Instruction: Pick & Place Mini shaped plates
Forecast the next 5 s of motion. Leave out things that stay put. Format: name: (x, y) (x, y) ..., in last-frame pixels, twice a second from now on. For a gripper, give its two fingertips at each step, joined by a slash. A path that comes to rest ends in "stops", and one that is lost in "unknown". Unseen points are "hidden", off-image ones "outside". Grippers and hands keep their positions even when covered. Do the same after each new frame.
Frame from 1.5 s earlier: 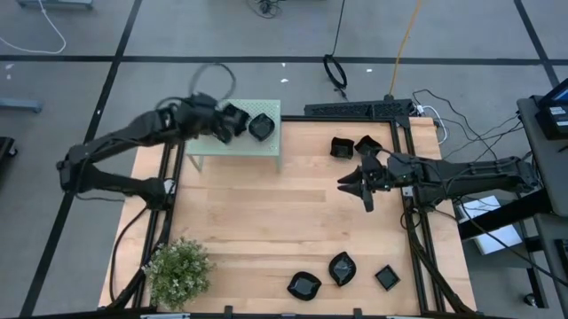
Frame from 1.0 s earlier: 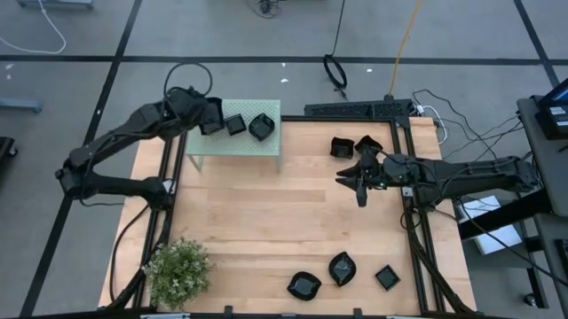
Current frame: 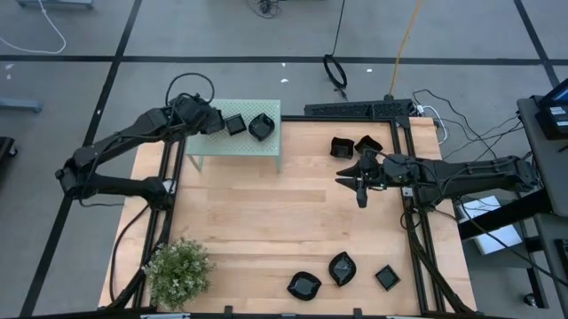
black square bowl: (342, 148) (342, 148) (342, 148) hidden hidden hidden hidden (289, 207) (285, 212) stops
robot's left gripper: (197, 121)/(202, 119) (229, 109)/(235, 110) (240, 99)/(245, 103) (238, 91)/(243, 96) (234, 84)/(239, 88) (235, 85)/(240, 90) (244, 97)/(248, 101) (265, 124)/(268, 130) (270, 145)/(272, 152) (261, 167)/(263, 174) (266, 206)/(263, 215)
robot's right gripper: (336, 177)/(337, 172) (334, 170)/(336, 166) (324, 166)/(328, 160) (330, 158)/(336, 150) (335, 158)/(339, 151) (333, 161)/(334, 161) (310, 199)/(310, 199) (293, 221)/(293, 221) (289, 224)/(288, 221) (292, 218)/(290, 210) (307, 187)/(307, 180)

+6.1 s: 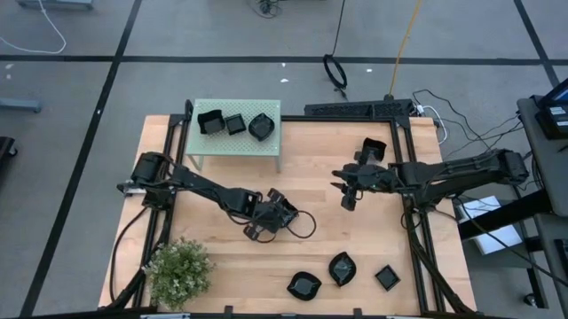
black square bowl: (284, 213) (283, 192) (257, 143) (216, 105) (209, 111) (209, 116) (209, 118) stops
robot's left gripper: (275, 215)/(273, 218) (278, 212)/(278, 212) (269, 154)/(269, 155) (221, 118)/(221, 119) (215, 121)/(215, 121) (213, 127)/(213, 127) (210, 131)/(210, 131) (209, 128)/(211, 132) (205, 124)/(208, 130) (219, 108)/(224, 114) (226, 102)/(231, 107)
robot's right gripper: (330, 181)/(332, 175) (327, 182)/(329, 175) (324, 161)/(328, 155) (329, 143)/(334, 139) (336, 128)/(341, 125) (335, 127)/(340, 124) (335, 127)/(340, 124) (335, 128)/(340, 124) (342, 125)/(348, 123) (355, 138)/(361, 137) (349, 138)/(358, 137)

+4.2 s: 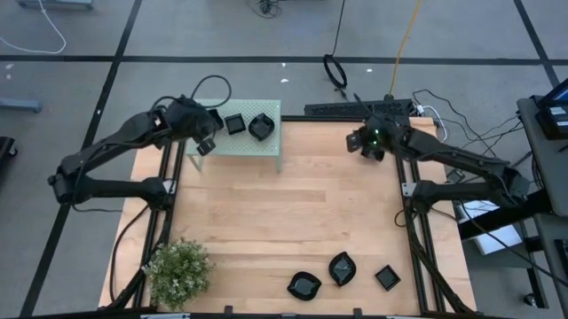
black square bowl: (374, 149) (374, 149) (374, 149) (374, 149) (375, 149) (374, 149) hidden (315, 191) (308, 192) stops
robot's left gripper: (205, 122)/(209, 128) (224, 100)/(229, 106) (226, 102)/(231, 108) (226, 102)/(231, 108) (226, 102)/(231, 108) (226, 102)/(231, 107) (227, 103)/(232, 107) (252, 127)/(256, 131) (275, 157)/(277, 163) (284, 187)/(284, 194) (291, 195)/(289, 202)
robot's right gripper: (352, 129)/(358, 127) (354, 141)/(360, 139) (354, 138)/(364, 137) (360, 144)/(370, 145) (362, 146)/(367, 146) (361, 154)/(361, 154) (332, 173)/(332, 173) (310, 203)/(310, 203) (306, 205)/(306, 201) (314, 191)/(315, 183) (334, 178)/(336, 171)

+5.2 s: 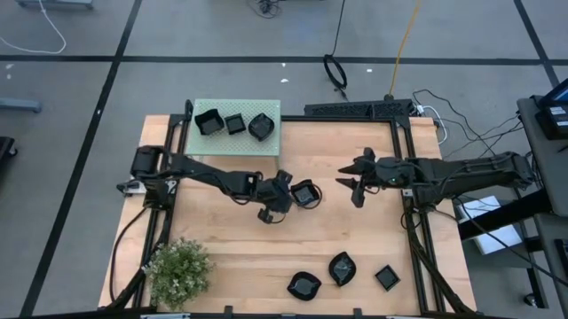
black square bowl: (305, 192) (306, 192) (307, 192) (306, 191) (304, 184) (284, 151) (232, 116) (209, 114) (209, 118) (209, 119) hidden
robot's left gripper: (291, 197)/(288, 202) (293, 191)/(289, 196) (298, 195)/(294, 200) (298, 193)/(294, 197) (296, 192)/(296, 192) (296, 169)/(296, 169) (235, 120)/(236, 120) (210, 128)/(210, 128) (211, 127)/(212, 127) (209, 123)/(213, 126) (209, 122)/(217, 130)

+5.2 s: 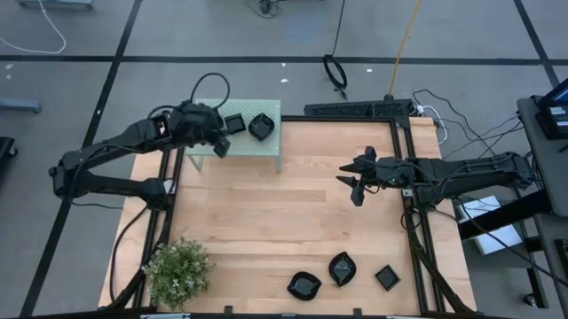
black leaf-shaped dish: (343, 269) (343, 269) (343, 269) (340, 267) (330, 258) (313, 231) (295, 194) stops
robot's left gripper: (222, 125)/(229, 131) (258, 145)/(261, 154) (269, 169)/(271, 178) (268, 177)/(270, 187) (267, 184)/(269, 194) (270, 187)/(271, 197) (270, 185)/(272, 195) (270, 185)/(272, 195) (267, 194)/(268, 204) (259, 208)/(259, 219) (255, 220)/(254, 232)
robot's right gripper: (337, 175)/(339, 168) (345, 199)/(347, 193) (350, 246)/(352, 239) (345, 266)/(347, 259) (342, 264)/(342, 263) (312, 219)/(312, 219) (296, 183)/(296, 183) (296, 186)/(299, 183) (323, 222)/(323, 216) (309, 269)/(309, 261) (306, 283)/(306, 274)

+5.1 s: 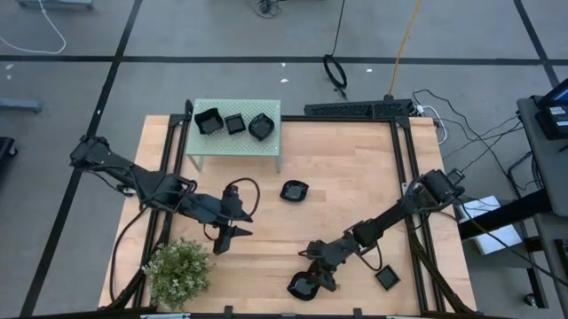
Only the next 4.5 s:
black leaf-shaped dish: (304, 285) (310, 283) (303, 227) (305, 170) (318, 164) (320, 174) stops
robot's left gripper: (254, 222)/(253, 234) (252, 225)/(251, 236) (255, 219)/(253, 231) (259, 203)/(260, 214) (264, 187)/(266, 197) (264, 177)/(268, 186) (269, 177)/(272, 188) (287, 189)/(286, 199) stops
robot's right gripper: (307, 283)/(306, 275) (308, 279)/(308, 279) (299, 233)/(299, 233) (313, 154)/(313, 154) (322, 153)/(322, 153) (325, 167)/(325, 166) (323, 164)/(328, 160) (330, 160)/(333, 155) stops

